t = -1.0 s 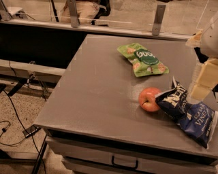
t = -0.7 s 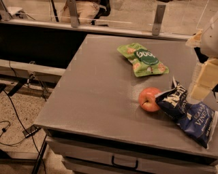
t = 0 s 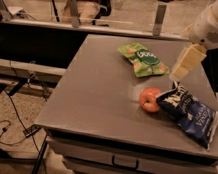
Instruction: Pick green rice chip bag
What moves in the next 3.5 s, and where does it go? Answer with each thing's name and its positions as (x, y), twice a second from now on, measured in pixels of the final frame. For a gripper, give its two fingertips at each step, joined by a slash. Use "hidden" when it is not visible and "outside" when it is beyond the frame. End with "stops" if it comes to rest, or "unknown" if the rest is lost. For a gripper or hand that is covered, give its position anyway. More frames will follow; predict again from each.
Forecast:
green rice chip bag: (143, 60) (143, 60) (143, 60) (143, 61) (142, 61) (142, 60) (144, 57) (147, 55)
robot gripper: (174, 79)/(172, 72) (153, 65)/(153, 59) (140, 64)/(142, 58) (134, 72)/(136, 65) (133, 74)/(135, 68) (133, 73)/(135, 68) (137, 70)/(138, 66) (140, 67)/(142, 63)

